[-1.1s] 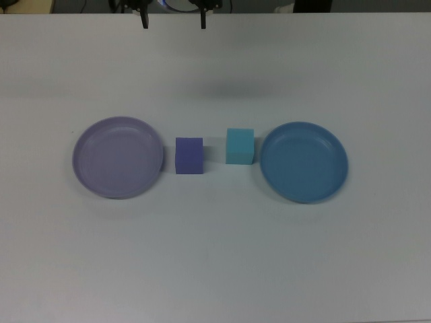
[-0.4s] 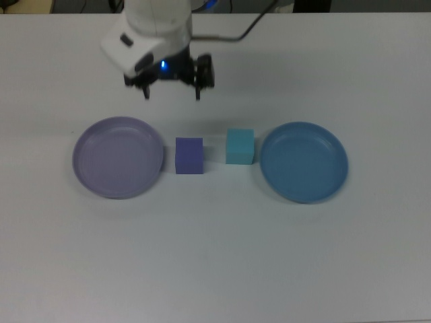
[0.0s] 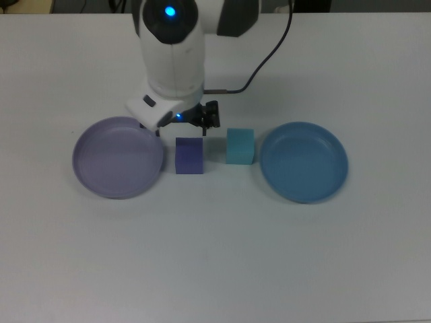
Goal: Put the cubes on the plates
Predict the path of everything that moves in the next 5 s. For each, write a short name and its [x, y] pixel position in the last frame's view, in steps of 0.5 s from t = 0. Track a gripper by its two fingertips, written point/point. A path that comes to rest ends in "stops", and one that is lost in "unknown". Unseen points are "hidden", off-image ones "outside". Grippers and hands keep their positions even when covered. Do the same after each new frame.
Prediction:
purple cube: [189, 155] [189, 155] [189, 155] [186, 154] [152, 153] [118, 155] [126, 157] stops
light blue cube: [240, 146] [240, 146] [240, 146] [240, 146] [240, 146] [240, 146] [240, 146] [240, 146] [240, 146] [240, 149] [270, 146]
gripper: [160, 132]/[202, 132] [166, 146]/[206, 147] [166, 150]/[204, 151] [180, 151]/[205, 153] [125, 139]/[150, 144] [103, 140]/[138, 148] [157, 145]/[198, 149] [215, 141]/[255, 139] [220, 140]/[257, 138] [226, 144]/[251, 143] [254, 140]/[280, 139]

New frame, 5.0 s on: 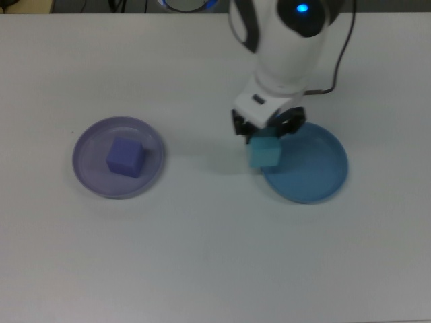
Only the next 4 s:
light blue cube: [265, 147] [297, 150] [299, 155] stops
gripper: [247, 142]/[272, 141] [291, 139]/[316, 138] [282, 134]/[323, 136] [214, 58]/[259, 70] [152, 31]/[202, 34] [144, 36]/[195, 39] [134, 36]/[185, 39] [129, 36]/[180, 40] [124, 35]/[175, 40]

